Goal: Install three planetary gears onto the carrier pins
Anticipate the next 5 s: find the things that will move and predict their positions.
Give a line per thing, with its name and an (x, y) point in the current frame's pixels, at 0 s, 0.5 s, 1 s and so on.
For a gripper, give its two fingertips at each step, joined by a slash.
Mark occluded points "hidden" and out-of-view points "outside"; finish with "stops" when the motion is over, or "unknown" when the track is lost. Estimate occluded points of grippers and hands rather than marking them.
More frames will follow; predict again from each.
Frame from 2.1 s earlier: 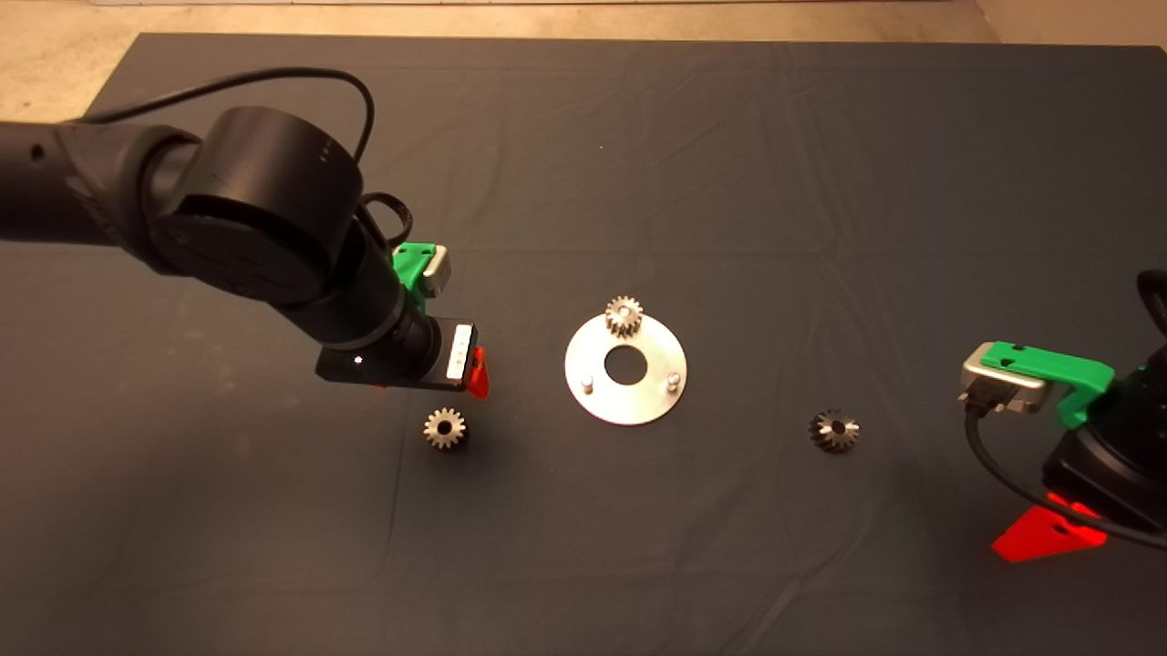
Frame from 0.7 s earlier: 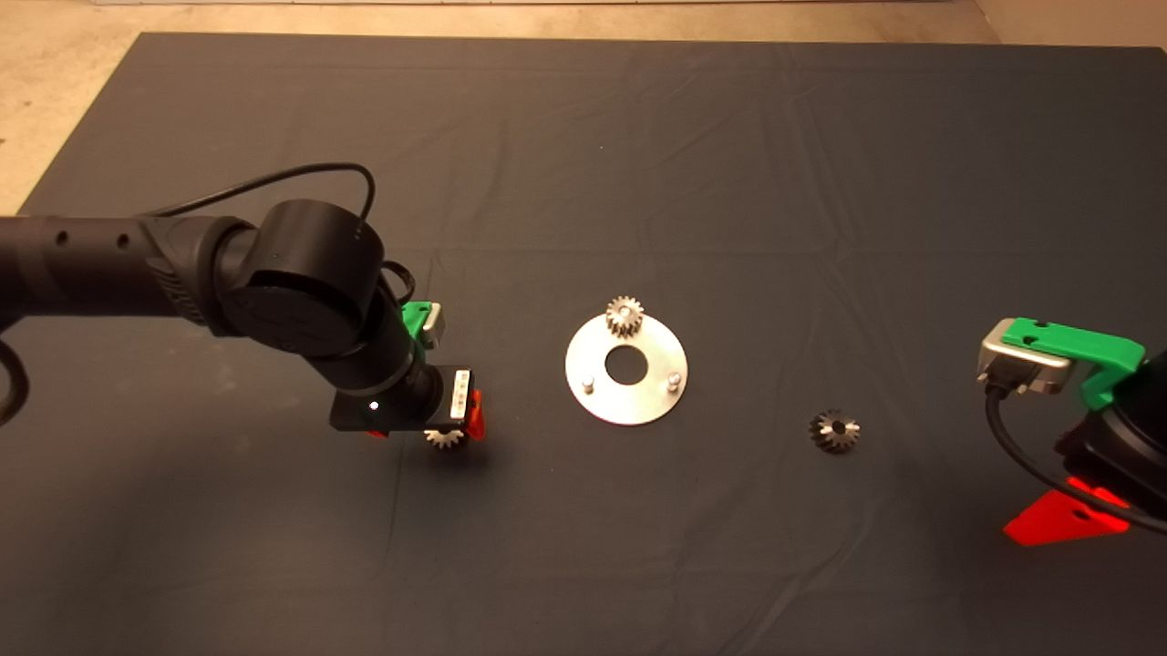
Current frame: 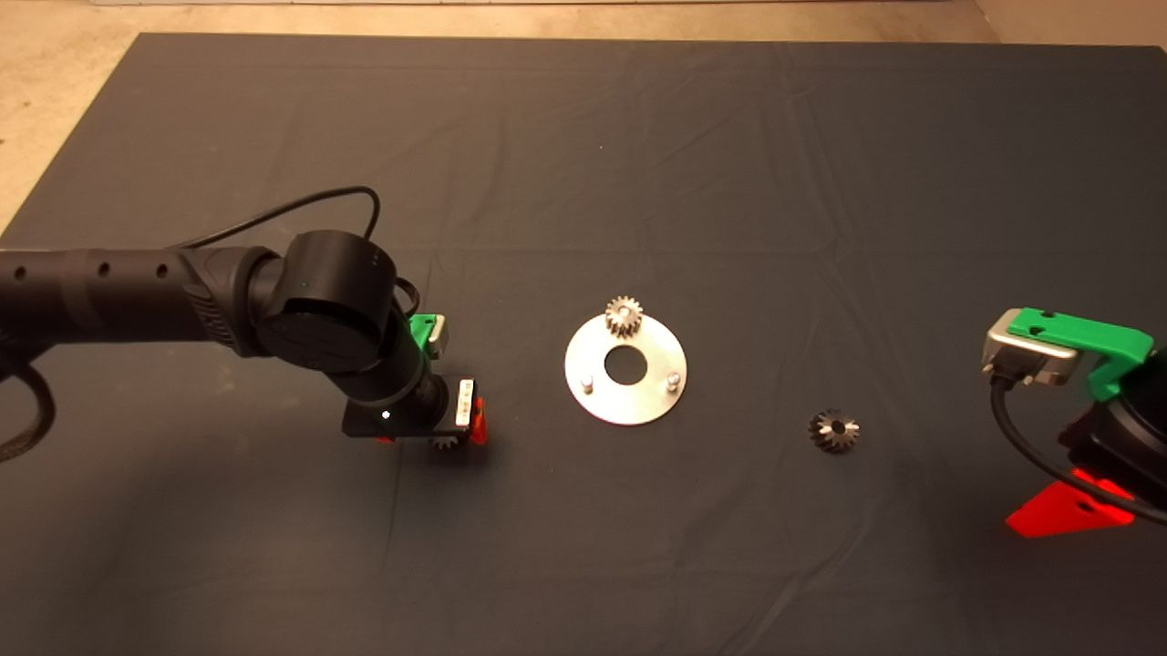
robot's left gripper: (400, 441)/(474, 436) (403, 438)/(476, 433) (411, 440)/(483, 436) (415, 429)/(481, 426) (419, 429)/(477, 426) (426, 434)/(476, 431) stops

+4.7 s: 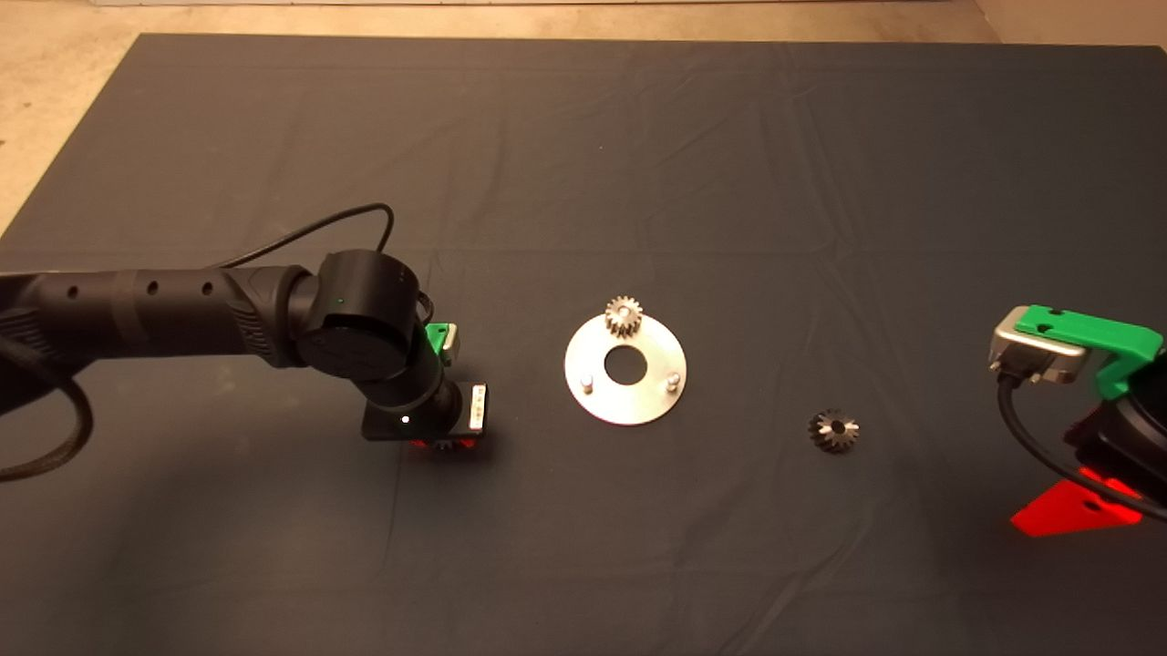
small metal gear: (445, 430) (445, 430) (445, 430) (452, 430) (495, 415) (547, 392) (566, 380) (580, 377) stops
robot's left gripper: (433, 441)/(464, 439) (430, 439)/(466, 435) (433, 438)/(465, 435) (438, 446)/(468, 444) (464, 418)/(494, 418) (524, 394)/(554, 396) (552, 381)/(582, 384) (567, 375)/(596, 377) stops

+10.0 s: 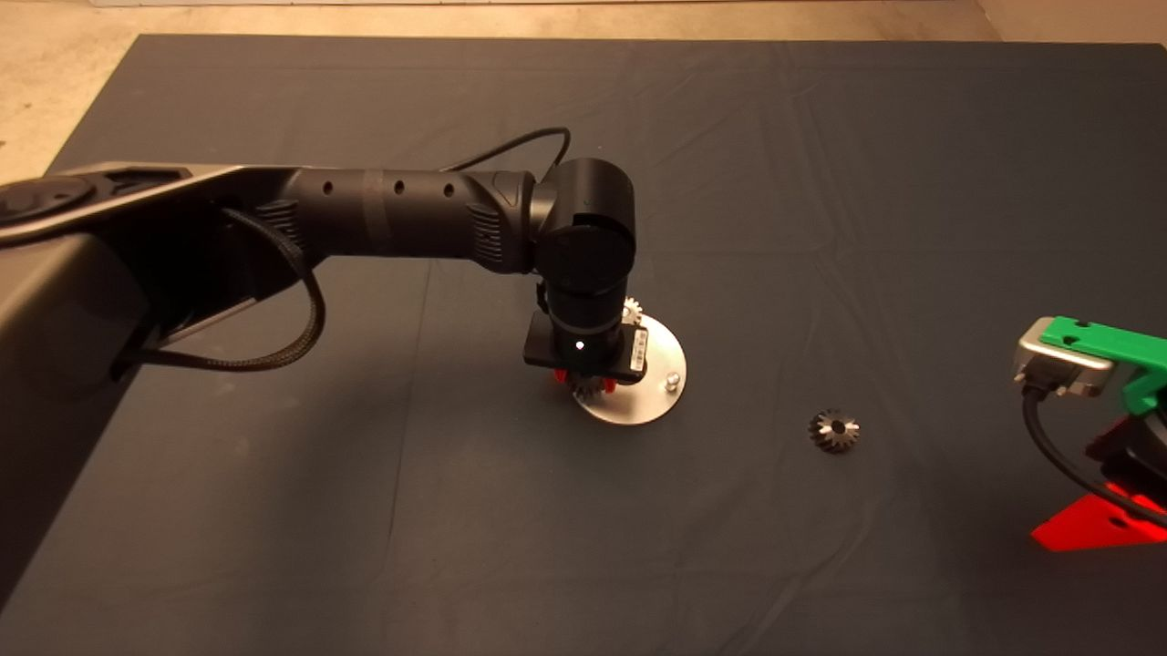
robot's left gripper: (576, 383)/(605, 386) (578, 386)/(607, 389) (575, 386)/(609, 390) (561, 385)/(605, 390) (509, 386)/(567, 393) (427, 458)/(507, 459) (403, 488)/(499, 484) (389, 506)/(500, 501) (383, 515)/(497, 510) (380, 523)/(495, 518) (377, 528)/(493, 523)
robot's right gripper: (1050, 537)/(1097, 463) (1050, 537)/(1097, 463) (1051, 537)/(1097, 463) (1051, 537)/(1097, 463) (1050, 537)/(1096, 463) (971, 515)/(1006, 438) (914, 486)/(933, 410) (902, 469)/(915, 390) (883, 476)/(896, 398) (857, 456)/(874, 382) (842, 464)/(861, 391)

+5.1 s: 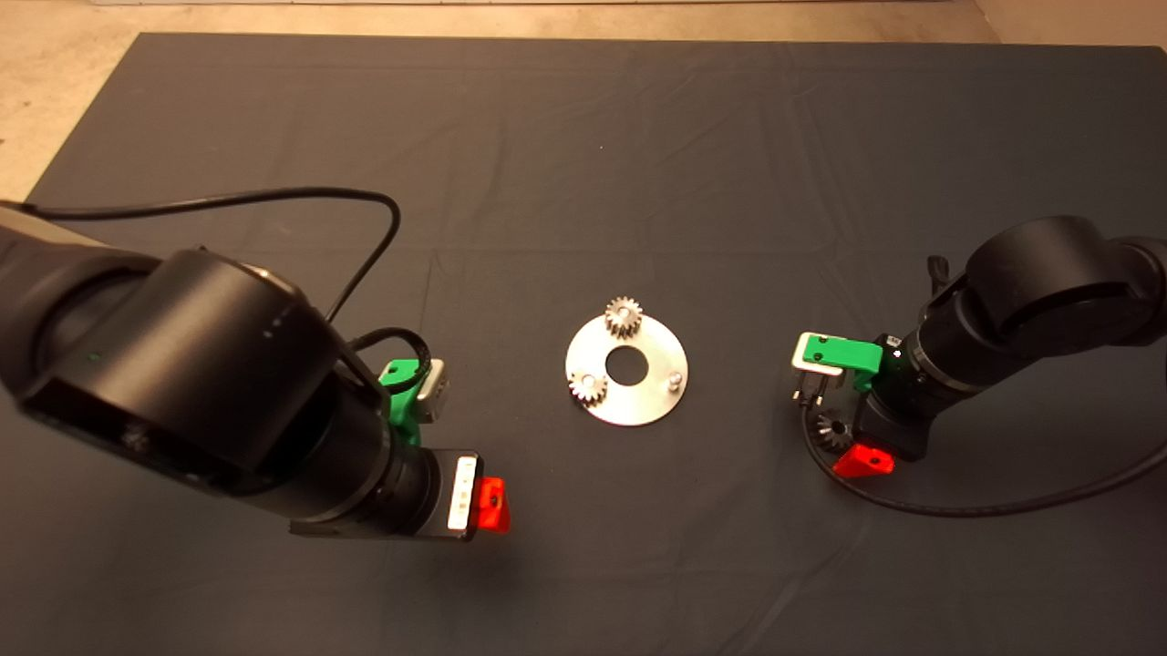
small metal gear: (833, 430) (833, 430) (833, 430) (833, 430) (833, 430) (833, 430) (833, 430) (833, 430) (833, 430) (833, 432) (827, 394)
robot's left gripper: (377, 530)/(492, 526) (375, 534)/(491, 531) (374, 537)/(490, 535) (371, 544)/(488, 543) (356, 551)/(476, 549) (349, 556)/(469, 553) stops
robot's right gripper: (840, 465)/(859, 392) (834, 464)/(854, 394) (832, 461)/(850, 400) (830, 457)/(846, 402) (831, 452)/(844, 405) (831, 448)/(843, 408) (833, 451)/(844, 414) (834, 451)/(843, 419) (834, 454)/(843, 424) (834, 454)/(842, 426) (830, 412)/(838, 383)

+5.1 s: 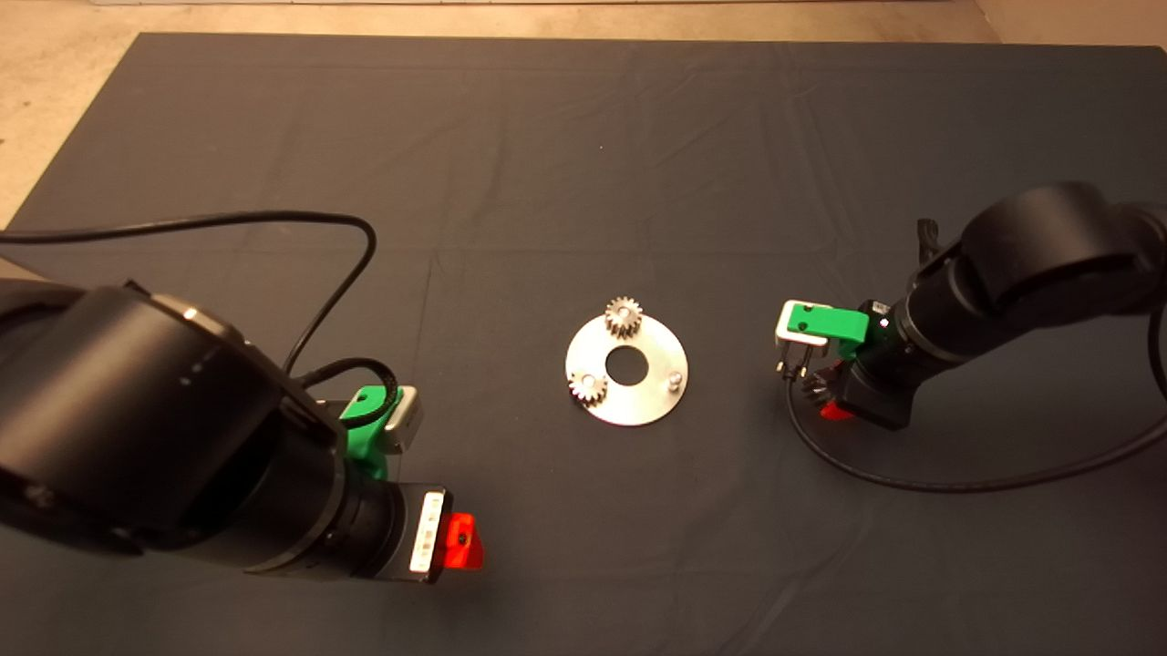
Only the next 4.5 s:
small metal gear: (826, 388) (775, 359) (724, 363) (702, 368) (694, 370) (687, 366) (681, 361) (680, 366) (679, 372) (678, 377)
robot's left gripper: (344, 563)/(465, 561) (344, 563)/(465, 562) (341, 568)/(463, 566) (338, 572)/(460, 570) (338, 572)/(460, 571) (338, 572)/(460, 571) (336, 579)/(459, 578) (333, 582)/(457, 581) stops
robot's right gripper: (829, 410)/(836, 380) (782, 383)/(790, 355) (732, 386)/(738, 357) (708, 391)/(715, 361) (697, 388)/(704, 359) (692, 372)/(701, 345) (683, 376)/(691, 348) (679, 383)/(687, 355) (679, 388)/(687, 361) (679, 394)/(687, 366)

